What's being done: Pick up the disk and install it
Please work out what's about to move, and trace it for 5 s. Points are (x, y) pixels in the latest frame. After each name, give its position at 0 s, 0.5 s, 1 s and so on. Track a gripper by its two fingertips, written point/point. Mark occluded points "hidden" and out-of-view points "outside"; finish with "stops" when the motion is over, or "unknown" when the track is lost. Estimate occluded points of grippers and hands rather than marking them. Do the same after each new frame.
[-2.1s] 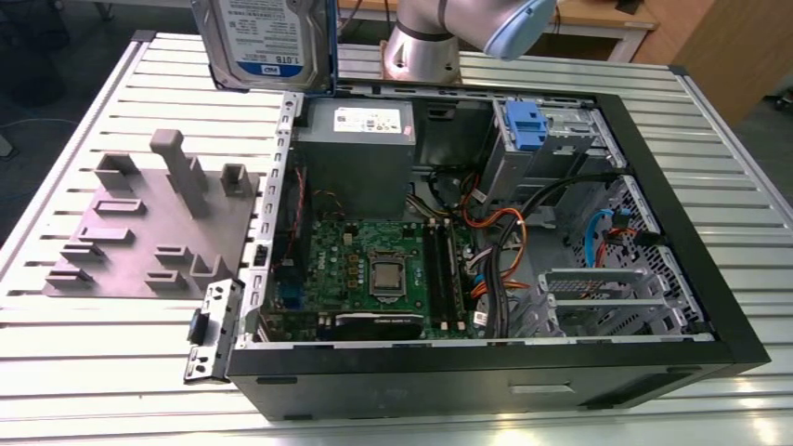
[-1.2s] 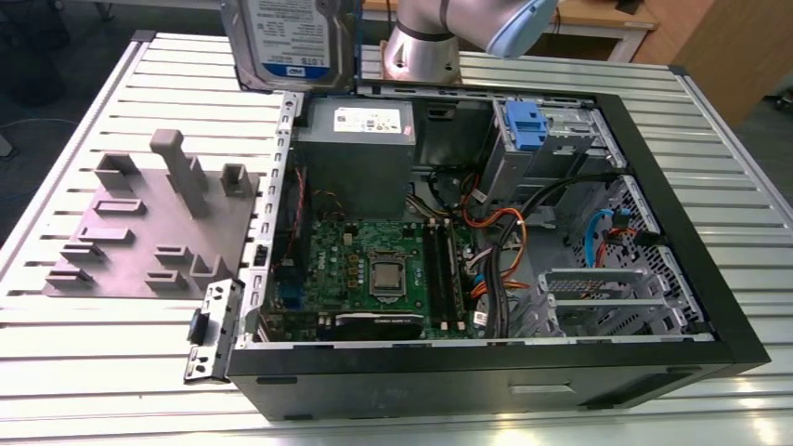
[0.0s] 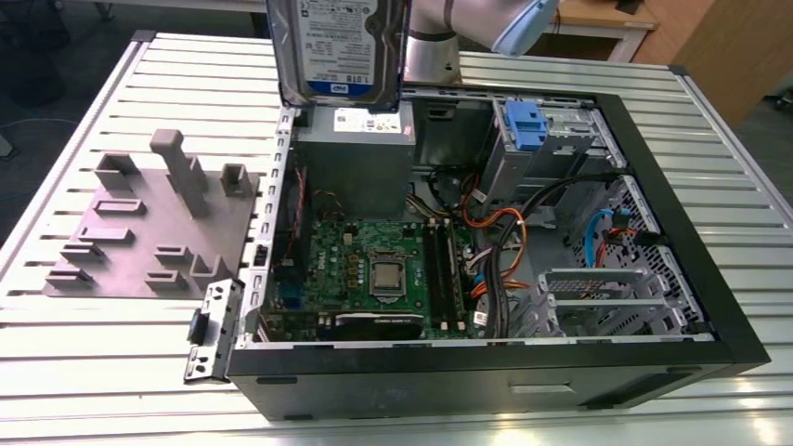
hard disk in blue caddy: (338, 36) (359, 48) (382, 54) (406, 61) (409, 66) (411, 71) (412, 71) (414, 74) (417, 78) (421, 79) (425, 80)
gripper: outside outside outside/(348, 8) (368, 1)/(367, 19) (373, 11)/(372, 30) (373, 11)/(372, 30) (373, 11)/(372, 30) (373, 14)/(372, 33) (379, 21)/(377, 41) (386, 23)/(385, 43) (387, 23)/(386, 43)

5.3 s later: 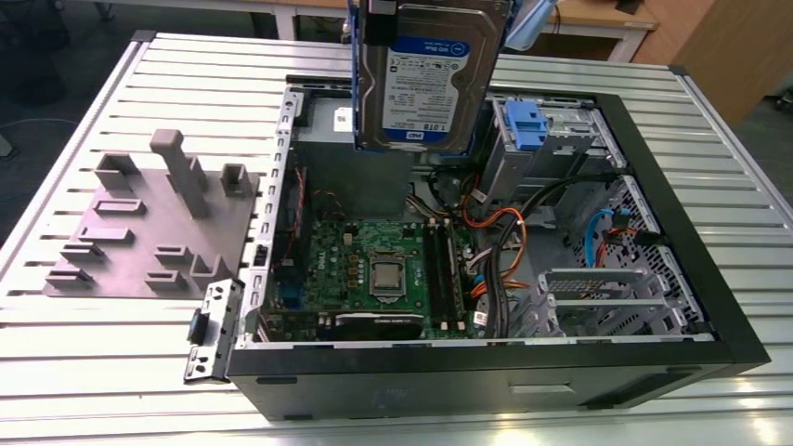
hard disk in blue caddy: (428, 81) (428, 81) (428, 82) (429, 87) (430, 92) (431, 97) (443, 101) (457, 106) (472, 111) (479, 118) (485, 126)
gripper: (387, 23)/(386, 43) (387, 23)/(386, 43) (387, 23)/(386, 43) (387, 25)/(387, 45) (388, 34)/(387, 55) (389, 43)/(388, 65) (411, 46)/(412, 69) (431, 49)/(433, 71) (432, 56)/(434, 79) (434, 66)/(436, 90) (439, 75)/(441, 100)

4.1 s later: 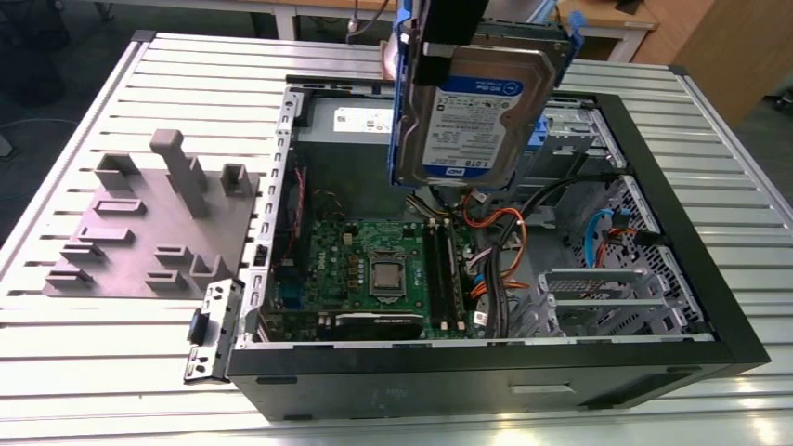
hard disk in blue caddy: (475, 111) (480, 120) (486, 128) (504, 133) (516, 144) (523, 160) (543, 171) (567, 181) (590, 191) (608, 203) (630, 209)
gripper: (433, 58)/(435, 81) (434, 68)/(436, 92) (443, 76)/(445, 101) (465, 82)/(469, 108) (472, 93)/(476, 120) (480, 111)/(485, 139) (501, 124)/(507, 153) (529, 133)/(537, 162) (546, 147)/(555, 177) (565, 160)/(575, 191) (588, 167)/(599, 198)

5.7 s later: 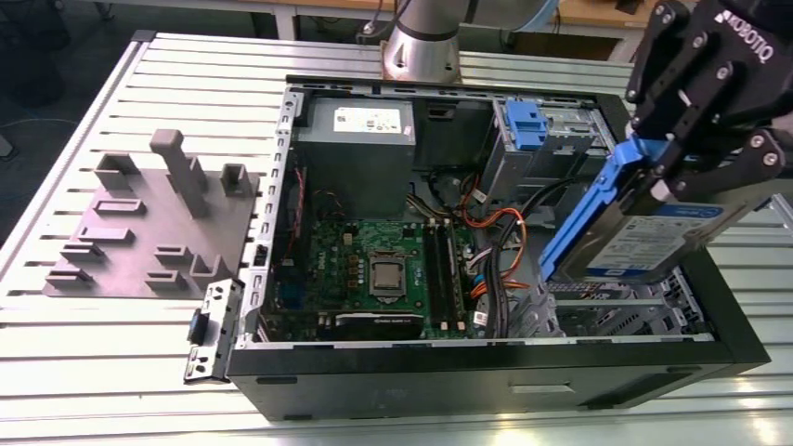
hard disk in blue caddy: (660, 216) (670, 219) (672, 222) (669, 224) (668, 225) (665, 227) (662, 231) (660, 233) stops
gripper: (624, 174)/(637, 205) (639, 179)/(653, 209) (636, 185)/(650, 215) (635, 186)/(649, 216) (635, 186)/(649, 216) (634, 188)/(647, 218) (630, 193)/(644, 223) (628, 196)/(641, 226) (626, 199)/(638, 229) stops

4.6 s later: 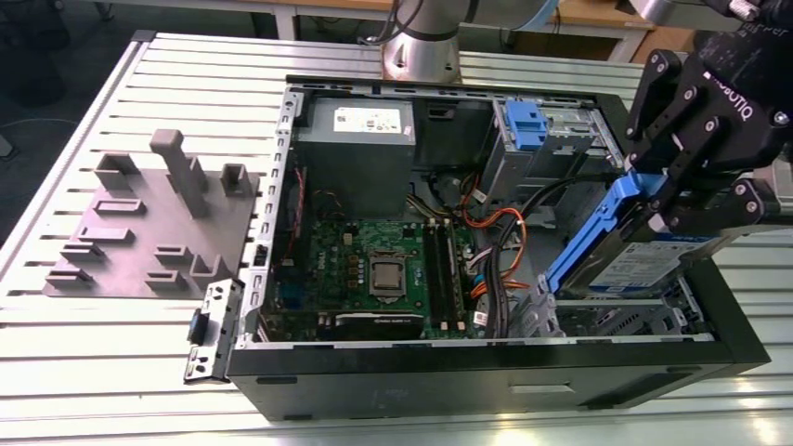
hard disk in blue caddy: (657, 238) (657, 238) (654, 241) (586, 301) stops
gripper: (624, 202)/(636, 232) (624, 202)/(636, 232) (623, 202)/(636, 232) (622, 197)/(639, 238) (616, 201)/(634, 245) (611, 212)/(626, 250) (609, 229)/(616, 247) (607, 243)/(607, 245) (602, 250)/(602, 250) (598, 255)/(598, 256) (600, 261)/(600, 262)

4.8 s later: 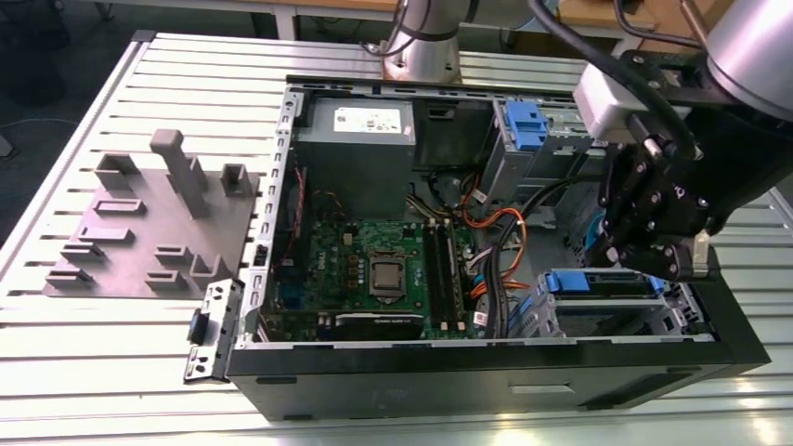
gripper: (600, 259)/(601, 260) (597, 264)/(597, 265) (593, 268)/(593, 269) stops

